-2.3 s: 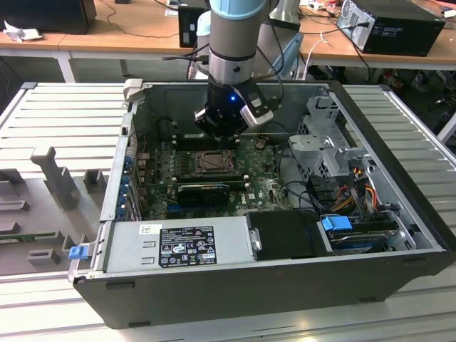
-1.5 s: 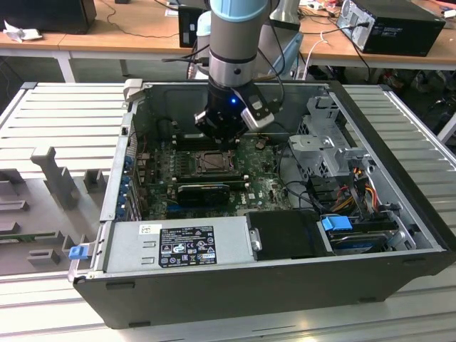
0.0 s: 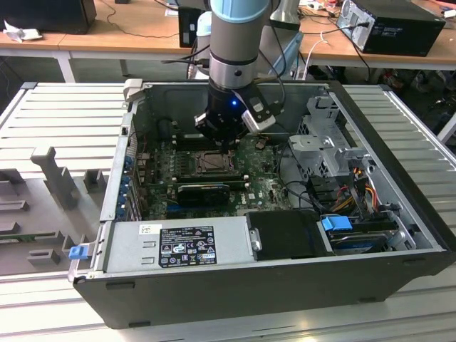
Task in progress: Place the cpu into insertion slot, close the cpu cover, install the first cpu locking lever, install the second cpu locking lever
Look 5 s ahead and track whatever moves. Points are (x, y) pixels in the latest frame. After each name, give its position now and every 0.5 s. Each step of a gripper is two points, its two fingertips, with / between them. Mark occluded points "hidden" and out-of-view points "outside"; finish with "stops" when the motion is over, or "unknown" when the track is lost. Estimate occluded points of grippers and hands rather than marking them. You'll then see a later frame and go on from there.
gripper: (223, 154)/(223, 154) (224, 152)/(223, 152) (224, 151)/(224, 151) (224, 151)/(224, 151) (224, 152)/(224, 152) (224, 153)/(224, 153) (225, 149)/(224, 149) (225, 151)/(225, 151) (225, 154)/(225, 154) (224, 159)/(224, 159) (222, 164)/(222, 164)

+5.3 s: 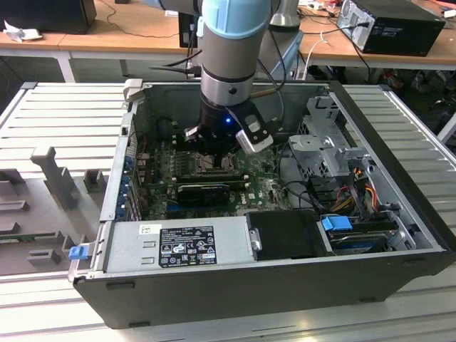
gripper: (215, 167)/(215, 167) (206, 171)/(206, 171) (203, 171)/(203, 171) (201, 172)/(201, 172) (201, 175)/(200, 175) (199, 175)/(199, 175) (198, 177)/(198, 177) (197, 177)/(197, 177) (196, 176)/(195, 176) stops

